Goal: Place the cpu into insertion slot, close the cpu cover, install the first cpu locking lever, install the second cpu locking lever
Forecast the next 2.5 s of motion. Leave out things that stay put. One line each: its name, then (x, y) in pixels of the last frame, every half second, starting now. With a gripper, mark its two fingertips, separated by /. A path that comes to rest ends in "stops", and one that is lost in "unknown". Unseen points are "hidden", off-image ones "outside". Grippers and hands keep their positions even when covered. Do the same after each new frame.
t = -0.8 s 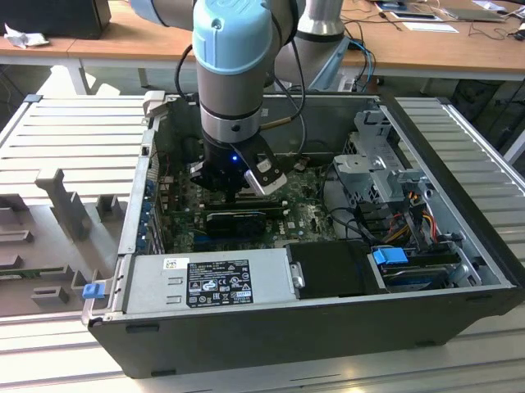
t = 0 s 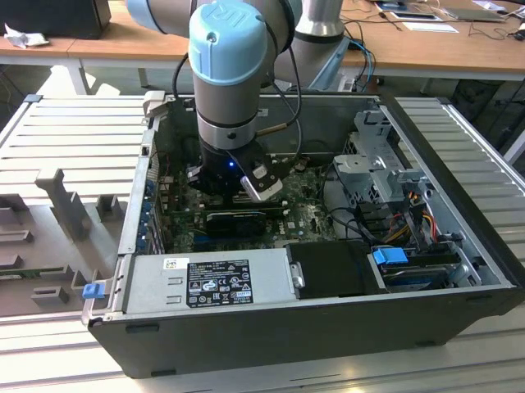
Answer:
gripper: (229, 204)/(228, 204) (227, 203)/(227, 203) (227, 201)/(226, 201) (224, 200)/(224, 200) (224, 195)/(224, 195) (224, 190)/(223, 190)

